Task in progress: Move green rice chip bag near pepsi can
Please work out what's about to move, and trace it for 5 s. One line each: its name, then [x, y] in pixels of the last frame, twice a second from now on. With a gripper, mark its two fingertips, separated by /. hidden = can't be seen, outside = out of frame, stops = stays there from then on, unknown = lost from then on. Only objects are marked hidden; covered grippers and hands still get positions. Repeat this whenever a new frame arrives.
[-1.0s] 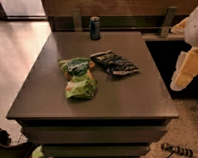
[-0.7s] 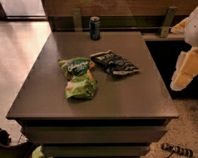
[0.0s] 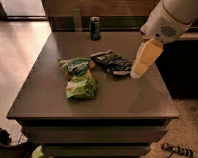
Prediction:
green rice chip bag: [79, 78] [79, 78] [79, 78] [79, 78] [79, 78] [79, 78] [77, 78] [76, 78] [74, 78] [73, 78] [73, 79]
robot gripper: [134, 77]/[142, 31] [100, 75]/[115, 33] [86, 74]/[104, 34] [82, 75]/[99, 38] [76, 82]/[92, 47] [69, 89]/[85, 56] [68, 91]/[81, 62] [69, 91]/[79, 68] [70, 90]/[77, 73] [71, 89]/[76, 77] [72, 88]/[75, 80]

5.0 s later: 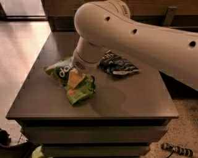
green rice chip bag: [73, 79] [81, 65] [93, 49] [105, 33] [111, 23] [116, 21] [120, 20] [121, 20] [119, 25] [118, 29] [119, 32]
robot gripper: [72, 88]/[75, 80] [80, 74]/[83, 67] [91, 57]/[95, 50] [102, 40]/[105, 34] [109, 30]/[112, 24] [113, 27]/[116, 23] [116, 24]/[120, 21] [117, 23]/[121, 20] [115, 26]/[119, 24] [114, 30]/[118, 28] [112, 31]/[121, 30]

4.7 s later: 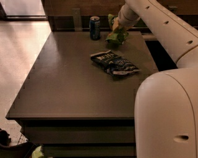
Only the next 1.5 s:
green rice chip bag: [118, 30] [119, 33] [121, 36] [122, 37]
robot gripper: [114, 31]/[118, 29] [112, 32]/[123, 30] [110, 32]/[128, 31] [109, 33]/[131, 32]

